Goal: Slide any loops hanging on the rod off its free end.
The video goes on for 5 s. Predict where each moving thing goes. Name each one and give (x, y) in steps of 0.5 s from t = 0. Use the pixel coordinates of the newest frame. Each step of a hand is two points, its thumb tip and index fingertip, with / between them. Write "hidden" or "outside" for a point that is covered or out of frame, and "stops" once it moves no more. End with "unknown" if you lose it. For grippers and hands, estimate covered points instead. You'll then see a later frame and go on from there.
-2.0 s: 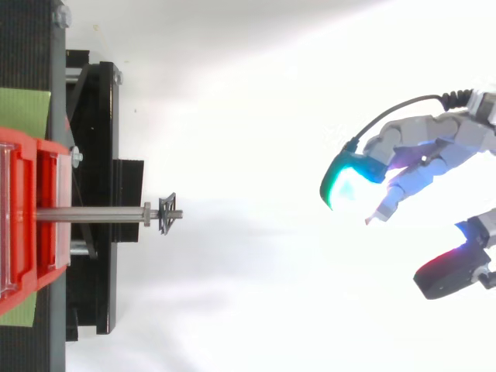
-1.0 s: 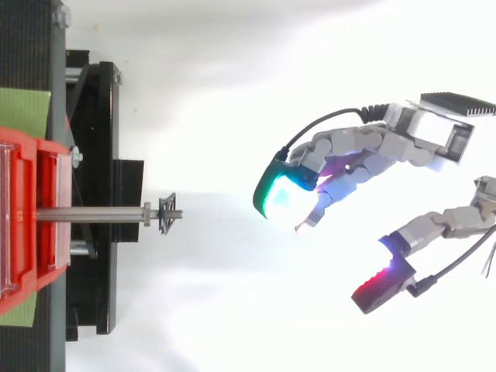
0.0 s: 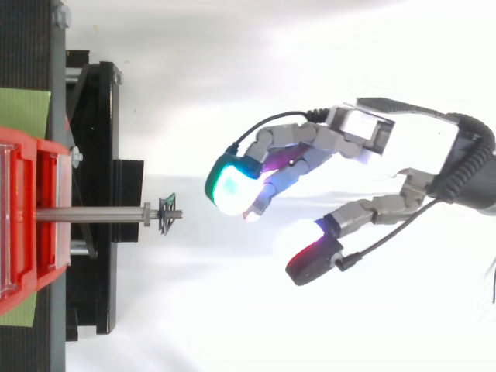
black rectangular loop: (167, 212) (167, 212) (167, 212) (167, 212) (168, 212) (169, 212) (170, 212) (171, 212) (171, 212) (181, 213) (198, 215)
black rectangular loop: (167, 216) (167, 216) (167, 216) (167, 216) (167, 216) (167, 217) (167, 217) (166, 218) (164, 221) (175, 222) (194, 220)
black rectangular loop: (162, 215) (162, 215) (162, 215) (162, 215) (162, 216) (162, 216) (162, 216) (162, 217) (161, 223) (172, 224) (191, 222)
robot hand with glowing fingertips: (281, 259)/(226, 207) (242, 234)/(191, 193) (222, 236)/(169, 197) (206, 243)/(151, 207) (192, 248)/(136, 214) (186, 243)/(140, 216) (179, 238)/(143, 218) (177, 236)/(147, 222) (180, 244)/(151, 234) (192, 245)/(165, 236) (210, 241)/(186, 231)

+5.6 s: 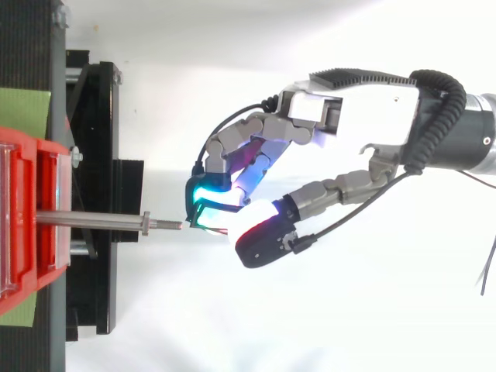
black rectangular loop: (219, 216) (229, 210) (237, 206) (243, 205) (238, 206) (233, 205) stops
black rectangular loop: (216, 219) (227, 213) (235, 210) (240, 209) (218, 212) (198, 197) stops
black rectangular loop: (215, 220) (226, 217) (234, 214) (239, 212) (218, 222) (203, 219) stops
robot hand with glowing fingertips: (231, 236)/(211, 226) (241, 234)/(221, 218) (246, 232)/(230, 214) (247, 228)/(235, 213) (252, 235)/(236, 213) (244, 221)/(236, 211) stops

